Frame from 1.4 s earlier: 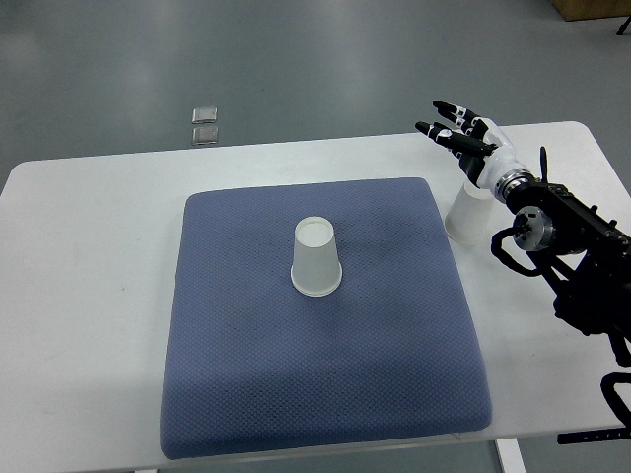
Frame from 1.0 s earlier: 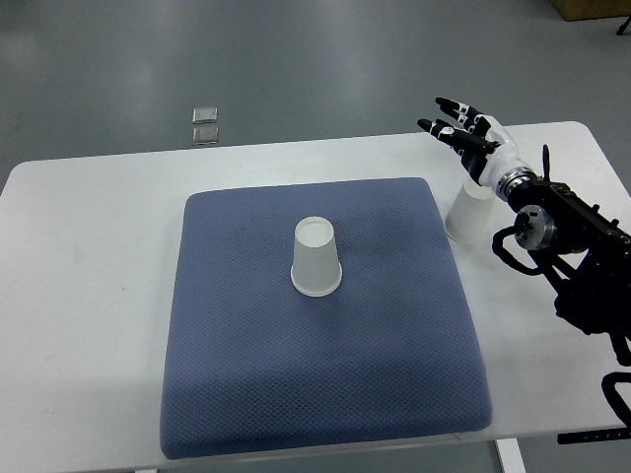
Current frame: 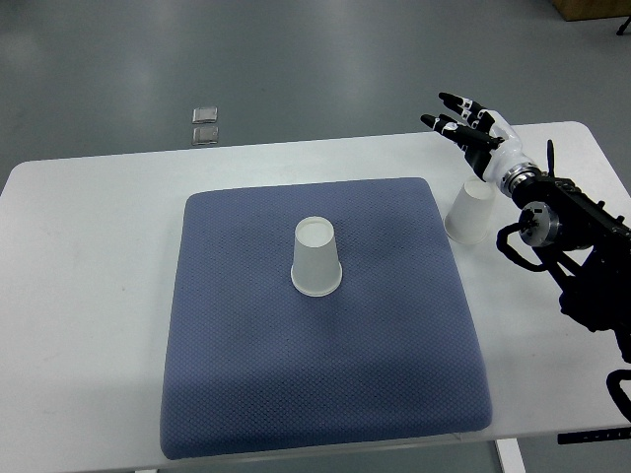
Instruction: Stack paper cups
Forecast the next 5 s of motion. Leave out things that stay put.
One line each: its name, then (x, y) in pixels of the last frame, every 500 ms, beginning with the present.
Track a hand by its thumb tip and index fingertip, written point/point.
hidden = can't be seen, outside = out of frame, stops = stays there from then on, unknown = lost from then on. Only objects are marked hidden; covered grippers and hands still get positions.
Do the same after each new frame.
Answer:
white paper cup: (470, 211) (470, 211) (470, 211) (470, 211) (471, 210) (475, 207) (479, 205) (482, 205) (482, 194) (430, 151) (364, 156)
five-fingered robot hand: (422, 118)/(440, 96) (422, 117)/(439, 91) (420, 126)/(434, 94) (422, 162)/(425, 121) (438, 186)/(432, 144) (459, 199)/(449, 159) (481, 211)/(465, 173) (491, 214)/(475, 177) (490, 201)/(476, 166) (441, 159)/(420, 121) (379, 163)/(348, 125)

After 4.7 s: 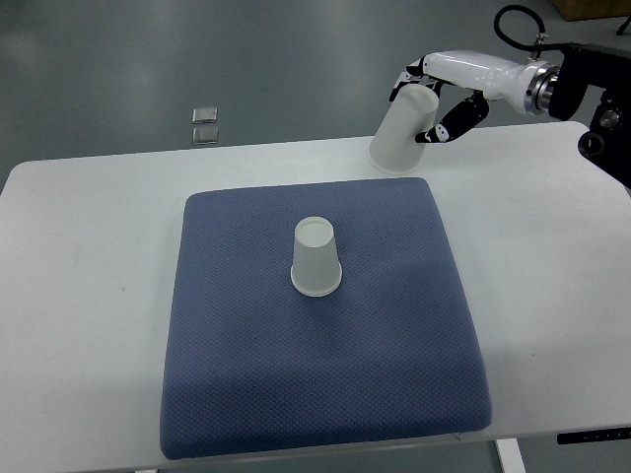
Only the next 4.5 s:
white paper cup: (403, 131) (337, 174) (310, 195) (318, 202) (321, 210) (321, 221) (317, 226) (315, 255) stops
five-fingered robot hand: (417, 139)/(390, 100) (353, 179)/(319, 142) (327, 200)/(291, 165) (332, 207)/(296, 174) (335, 215)/(299, 184) (334, 226)/(299, 194) (335, 232)/(296, 202) (339, 242)/(297, 208) (356, 163)/(335, 116) (417, 133)/(432, 102)

